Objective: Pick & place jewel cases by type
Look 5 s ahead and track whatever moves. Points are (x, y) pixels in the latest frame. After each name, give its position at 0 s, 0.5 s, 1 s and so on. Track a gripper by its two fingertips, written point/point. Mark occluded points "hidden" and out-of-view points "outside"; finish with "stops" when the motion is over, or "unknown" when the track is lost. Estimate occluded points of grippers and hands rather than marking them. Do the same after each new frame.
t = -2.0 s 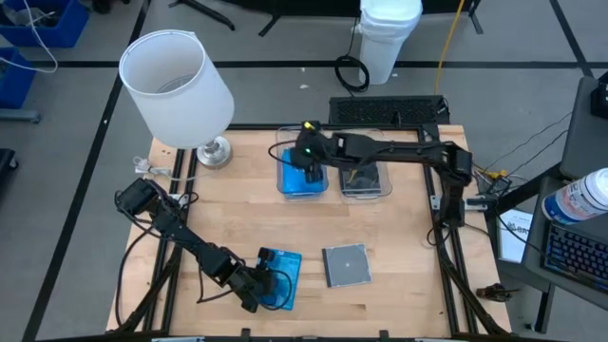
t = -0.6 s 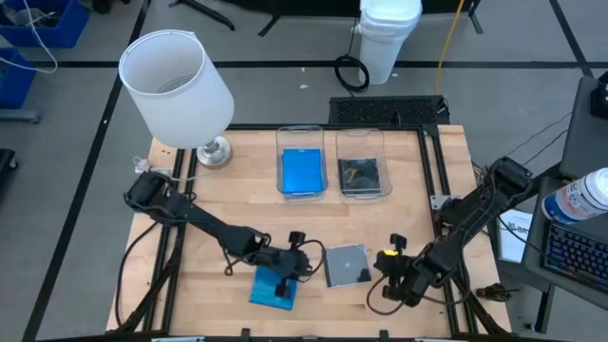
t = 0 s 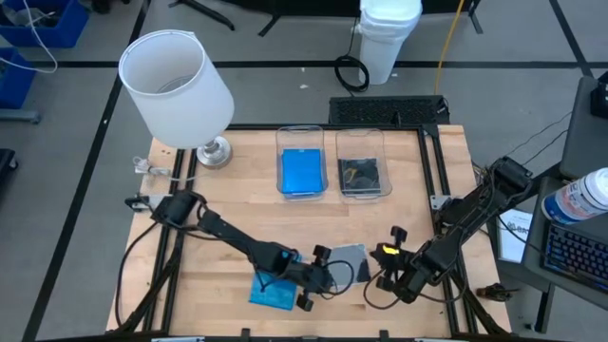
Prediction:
robot's left gripper: (333, 281)/(332, 284) (329, 288)/(327, 291) (326, 291)/(325, 291) (328, 286)/(328, 287) (328, 290)/(328, 291) (323, 302)/(323, 303) (325, 302)/(325, 302) (328, 291)/(328, 292) (330, 279)/(330, 279) (331, 271)/(331, 272) (331, 265)/(331, 267)
robot's right gripper: (370, 254)/(370, 254) (363, 243)/(363, 243) (360, 243)/(360, 241) (370, 226)/(373, 218) (368, 232)/(368, 225) (366, 240)/(368, 230) (359, 246)/(361, 235) (359, 249)/(360, 238) (361, 256)/(362, 245) stops

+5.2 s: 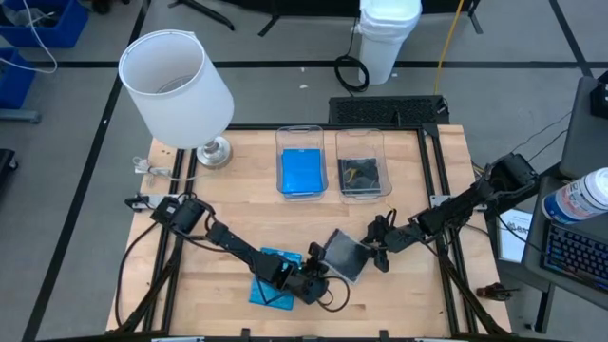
black CD jewel case: (344, 256) (341, 250) (341, 250) (341, 250) (341, 250) (341, 251) (341, 250) (340, 250) (338, 251) (336, 252) (342, 242)
robot's right gripper: (361, 258)/(361, 248) (360, 258)/(361, 248) (360, 258)/(360, 248) (360, 259)/(359, 246) (360, 258)/(359, 245) (359, 257)/(357, 244) (358, 256)/(357, 243) (357, 256)/(356, 243) (355, 256)/(353, 243) (352, 262)/(349, 248) (355, 269)/(350, 255)

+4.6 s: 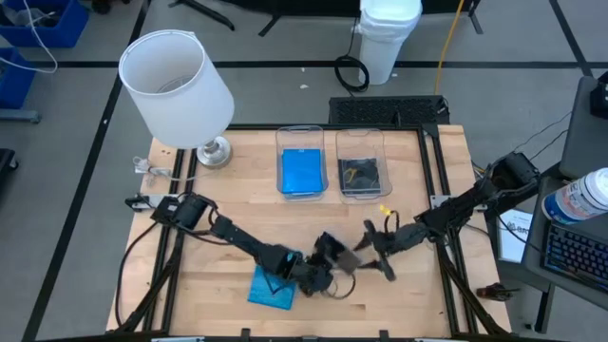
black CD jewel case: (336, 253) (343, 239) (342, 237) (342, 237) (341, 236) (341, 235) (344, 234) (348, 230) (350, 222) (344, 227) (339, 234)
robot's left gripper: (333, 263)/(332, 265) (335, 256)/(335, 258) (336, 257)/(335, 259) (341, 255)/(341, 257) (346, 252)/(346, 254) (350, 250)/(350, 252) (351, 246)/(351, 249) (358, 241)/(357, 243) (363, 237)/(363, 239) (359, 240)/(358, 242) (338, 257)/(338, 258)
robot's right gripper: (354, 267)/(350, 253) (354, 267)/(350, 253) (350, 259)/(348, 246) (351, 262)/(349, 249) (352, 261)/(350, 247) (352, 259)/(350, 246) (353, 259)/(351, 246) (357, 256)/(357, 242) (355, 244)/(357, 234) (351, 236)/(352, 232) (351, 235)/(352, 233)

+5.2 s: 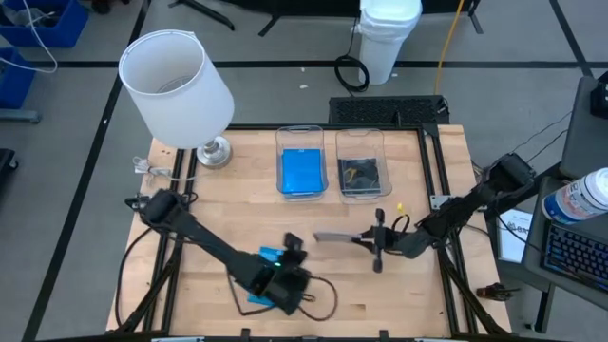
black CD jewel case: (337, 237) (345, 213) (371, 153) (359, 156) (356, 165) (354, 167) stops
robot's left gripper: (311, 253)/(310, 255) (272, 246)/(272, 248) (266, 224)/(267, 226) (267, 224)/(267, 227) (265, 227)/(265, 229) (265, 227)/(265, 229) (265, 226)/(265, 228) (268, 225)/(268, 227) (272, 219)/(273, 221) stops
robot's right gripper: (350, 240)/(350, 238) (361, 214)/(361, 213) (384, 150)/(385, 149) (369, 147)/(369, 147) (362, 160)/(363, 159) (365, 162)/(369, 159) (362, 153)/(369, 145) (364, 176)/(364, 161) (358, 198)/(356, 185) (359, 205)/(359, 194) (357, 199)/(357, 197)

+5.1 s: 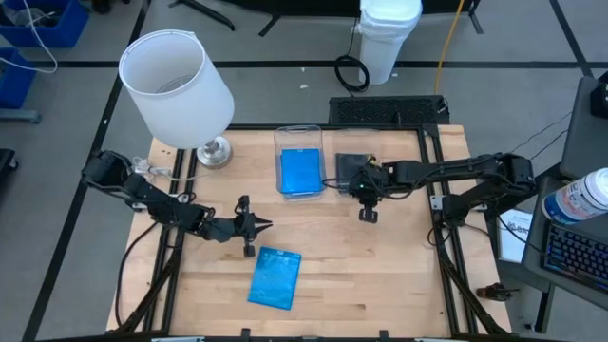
robot's left gripper: (273, 222)/(274, 225) (273, 223)/(274, 225) (274, 223)/(274, 225) (275, 230)/(275, 232) (274, 230)/(274, 233) (273, 228)/(273, 230) (274, 227)/(274, 229) (274, 227)/(274, 229) (274, 230)/(274, 232) (259, 265)/(259, 267) (254, 281)/(253, 284)
robot's right gripper: (357, 198)/(357, 198) (355, 199)/(355, 198) (337, 202)/(338, 189) (311, 207)/(311, 192) (306, 202)/(305, 188) (307, 205)/(307, 195) (302, 199)/(302, 197) (300, 199)/(300, 197) (295, 205)/(295, 193) (303, 255)/(300, 244) (300, 277)/(300, 275)

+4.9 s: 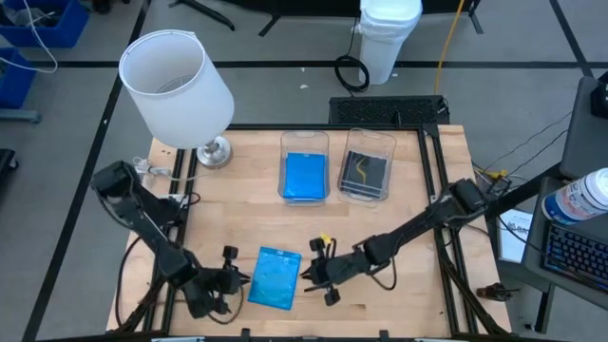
blue disc case: (275, 278) (275, 278) (275, 278) (272, 284) (272, 285) (272, 285) (272, 285) (270, 284) (269, 283) (265, 276) (262, 274)
robot's left gripper: (251, 279)/(250, 282) (259, 286)/(254, 298) (258, 284)/(251, 300) (256, 289)/(248, 306) (255, 289)/(246, 308) (255, 296)/(245, 314) (259, 289)/(250, 306) (258, 288)/(250, 307) (259, 284)/(254, 299) (256, 275)/(251, 288) (261, 266)/(257, 278)
robot's right gripper: (301, 276)/(300, 275) (297, 256)/(297, 255) (302, 247)/(302, 247) (304, 250)/(304, 250) (303, 251)/(303, 251) (303, 253)/(303, 253) (301, 257)/(301, 257) (289, 261)/(289, 261) (290, 265)/(290, 265) (290, 266)/(290, 266) (290, 271)/(290, 271)

